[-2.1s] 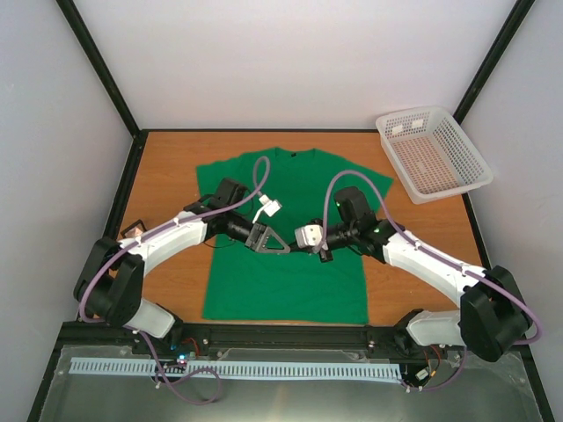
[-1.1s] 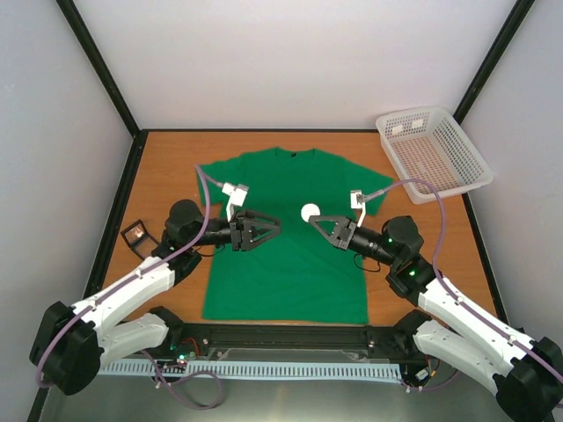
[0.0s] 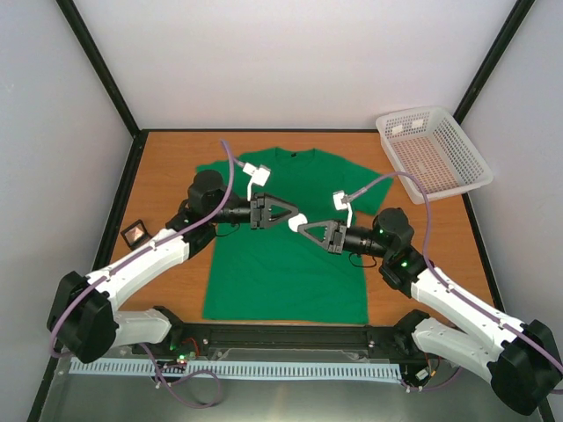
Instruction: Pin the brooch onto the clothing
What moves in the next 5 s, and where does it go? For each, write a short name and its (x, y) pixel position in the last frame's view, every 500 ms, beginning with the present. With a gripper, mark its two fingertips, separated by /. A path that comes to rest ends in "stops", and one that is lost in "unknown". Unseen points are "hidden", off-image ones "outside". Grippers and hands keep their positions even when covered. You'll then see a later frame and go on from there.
round white brooch: (297, 222) (296, 226) (296, 227) (292, 219) (291, 219) (290, 218) (288, 218) (286, 218) (288, 222) (288, 217) (288, 215)
robot's right gripper: (299, 227)/(299, 227) (298, 230)/(298, 230) (298, 231)/(299, 231) (297, 219)/(300, 219) (294, 216)/(298, 217) (291, 216)/(296, 217) (301, 228)/(316, 224) (294, 222)/(299, 220) (291, 227)/(294, 224) (292, 222)/(293, 221) (292, 218)/(292, 218)

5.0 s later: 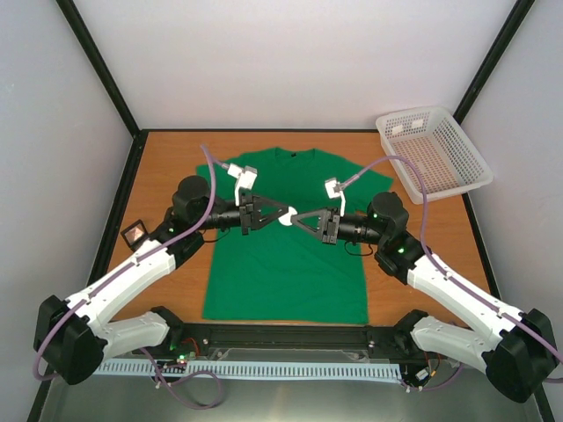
round white brooch: (288, 215) (299, 206) (307, 194) (307, 194) (308, 194) (302, 183) (299, 209) (299, 217) (298, 222) stops
robot's left gripper: (288, 210)/(289, 210) (278, 209)/(281, 219) (293, 200)/(294, 203) (301, 196)/(301, 198) (305, 199)/(305, 199) (295, 183)/(295, 183) (295, 216)/(295, 216) (295, 220)/(295, 220) (294, 226)/(294, 226) (295, 229)/(295, 229) (291, 224)/(292, 233)
robot's right gripper: (292, 218)/(292, 217) (304, 207)/(304, 207) (311, 197)/(311, 197) (311, 199)/(310, 199) (311, 198)/(311, 198) (312, 200)/(321, 200) (302, 214)/(305, 205) (302, 222)/(303, 216) (304, 224)/(306, 217) stops

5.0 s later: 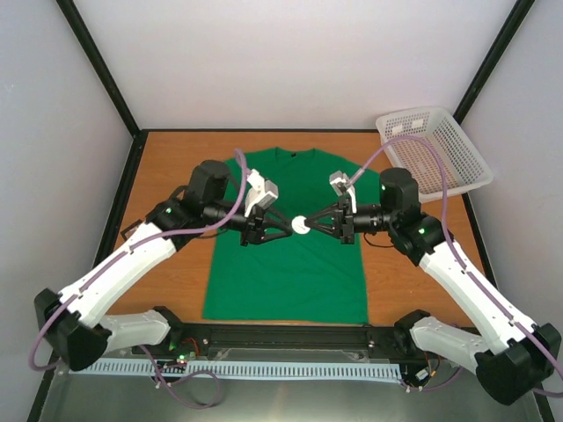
round white brooch: (301, 225) (304, 215) (304, 214) (308, 203) (295, 172) hidden hidden hidden hidden (304, 163) (310, 164)
robot's left gripper: (291, 224)/(292, 233) (290, 218)/(291, 230) (298, 216)/(297, 220) (300, 213)/(300, 213) (276, 164)/(276, 164) (272, 160)/(272, 160) (272, 160)/(272, 160) (278, 163)/(278, 163) (288, 164)/(288, 164) (299, 164)/(299, 164) (304, 160)/(304, 160)
robot's right gripper: (306, 221)/(306, 221) (311, 213)/(311, 212) (312, 211)/(312, 211) (312, 208)/(312, 208) (330, 179)/(348, 179) (319, 175)/(334, 173) (313, 192)/(330, 186) (318, 193)/(328, 189) (321, 188)/(321, 188) (320, 183)/(320, 183) (317, 182)/(317, 182)

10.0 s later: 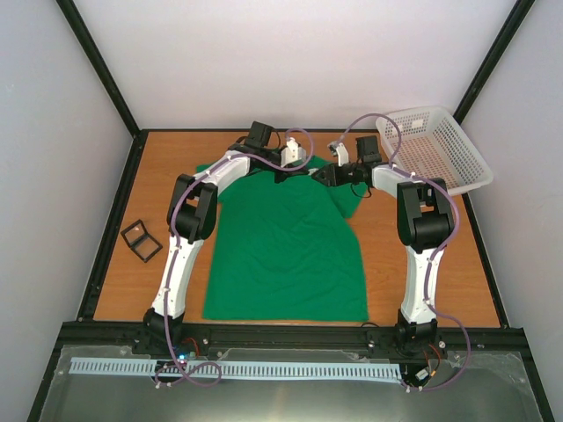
robot's right gripper: (312, 177)/(319, 175) (312, 175)/(318, 174) (312, 176)/(319, 175) (311, 180)/(319, 179) (310, 176)/(317, 176) (308, 172)/(315, 174) (308, 173)/(316, 177) (308, 169)/(315, 174) (308, 167)/(314, 173) (317, 165)/(323, 173) (318, 166)/(328, 169)

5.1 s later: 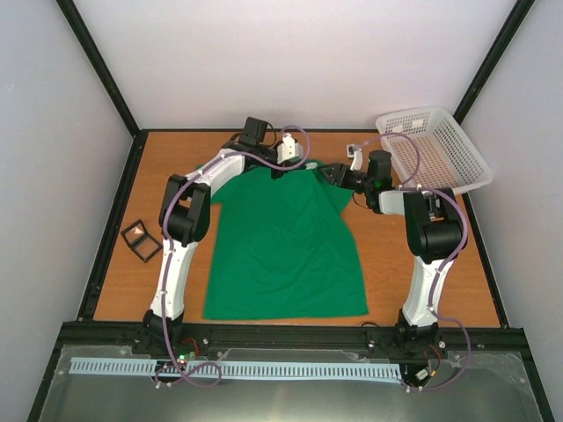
robot's right gripper: (318, 169)/(326, 171) (309, 175)/(315, 176) (308, 175)/(313, 176) (307, 171)/(311, 174) (306, 169)/(310, 173) (306, 168)/(309, 173) (306, 169)/(308, 175) (306, 170)/(309, 177) (310, 168)/(312, 176) (316, 168)/(319, 175) (321, 174)/(327, 175)

